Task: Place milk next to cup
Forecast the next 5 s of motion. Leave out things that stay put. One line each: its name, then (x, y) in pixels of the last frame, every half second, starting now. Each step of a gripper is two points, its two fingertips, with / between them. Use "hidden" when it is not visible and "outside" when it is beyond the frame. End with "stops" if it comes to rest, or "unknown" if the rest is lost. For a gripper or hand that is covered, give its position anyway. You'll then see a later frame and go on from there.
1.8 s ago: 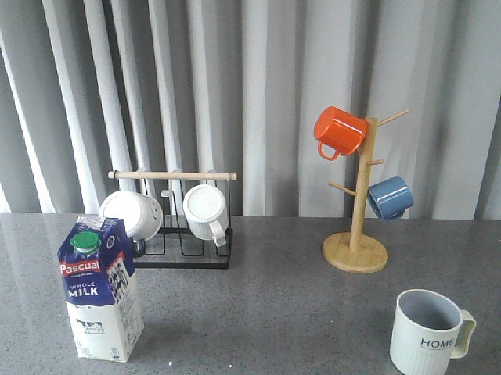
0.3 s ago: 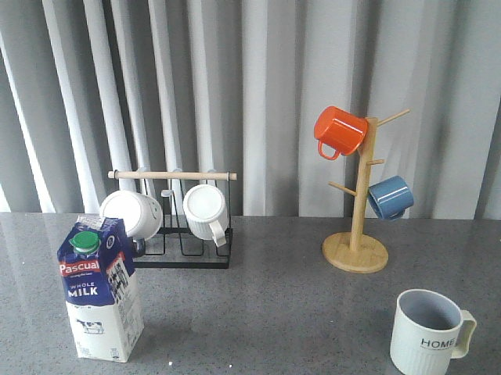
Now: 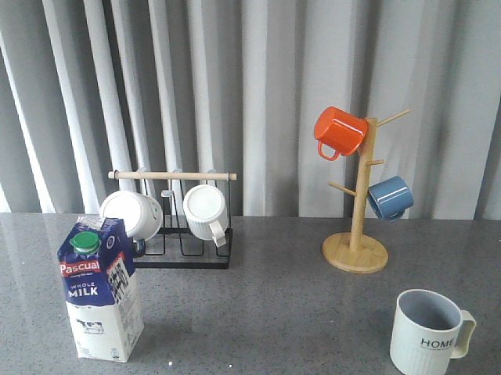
robot's right gripper: outside outside outside outside outside outside (487, 347)/outside (483, 345)/outside (477, 346)/outside (478, 337)/outside (479, 340)/outside

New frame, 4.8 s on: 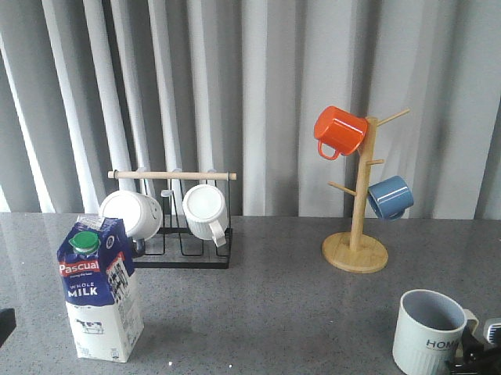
white HOME mug: (434, 334) (431, 332) (422, 327) (389, 307) (356, 288) (304, 305) (296, 315) stops
robot's left gripper: outside outside outside outside outside outside outside/(3, 329) stops
robot's right gripper: (480, 336)/outside (469, 333)/(476, 332) (468, 327)/(470, 327) (463, 289)/(465, 288) (390, 284)/(392, 284) (339, 301)/(341, 301) (331, 314)/(332, 314) (329, 314)/(332, 314) (318, 327)/(333, 324) (335, 343)/(351, 339) (351, 338)/(368, 333)

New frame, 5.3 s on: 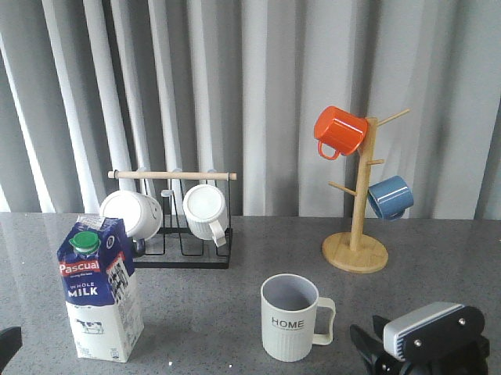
robot's left gripper: outside/(5, 336) outside/(6, 342) outside/(6, 343) outside/(6, 336) outside/(32, 289) (18, 290)/(68, 295) (79, 264)/(124, 282) (68, 270)/(114, 276) (53, 261)/(101, 264) (68, 273)/(114, 276) (62, 253)/(108, 255)
robot's right gripper: (362, 334)/(380, 326) (486, 272)/(486, 272) outside outside stops

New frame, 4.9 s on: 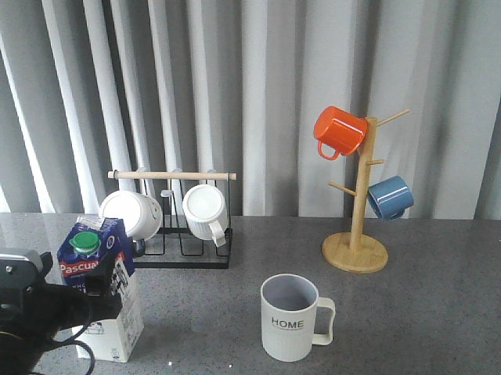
blue and white milk carton: (101, 290) (101, 290) (101, 290) (101, 290) (99, 290) (98, 288) (99, 281) (106, 282) (114, 283) (149, 280) (185, 284)
robot's left gripper: (60, 256)/(107, 257) (71, 264)/(116, 268) (70, 262)/(115, 265) (70, 262)/(115, 265) (64, 264)/(109, 265) (71, 264)/(101, 265) (72, 258)/(102, 259) (64, 225)/(95, 225) (79, 247)/(108, 247) (126, 246)/(154, 248) (157, 252)/(186, 255)

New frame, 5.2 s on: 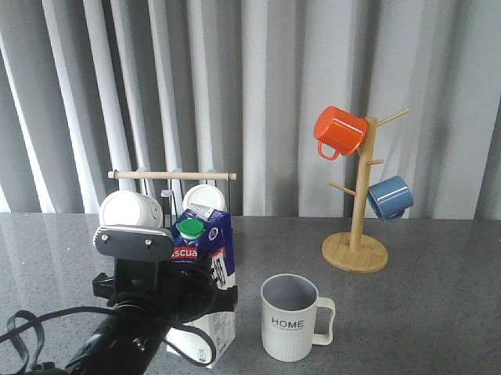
blue and white milk carton: (200, 286) (205, 289) (205, 291) (206, 289) (208, 288) (211, 288) (213, 288) stops
robot's left gripper: (177, 251)/(206, 254) (186, 254)/(215, 257) (186, 261)/(216, 262) (186, 264)/(215, 262) (190, 265)/(219, 265) (192, 266)/(220, 265) (192, 267)/(221, 266) (198, 281)/(237, 281) (190, 257)/(231, 255) (194, 217)/(239, 220) (48, 112)/(61, 111)

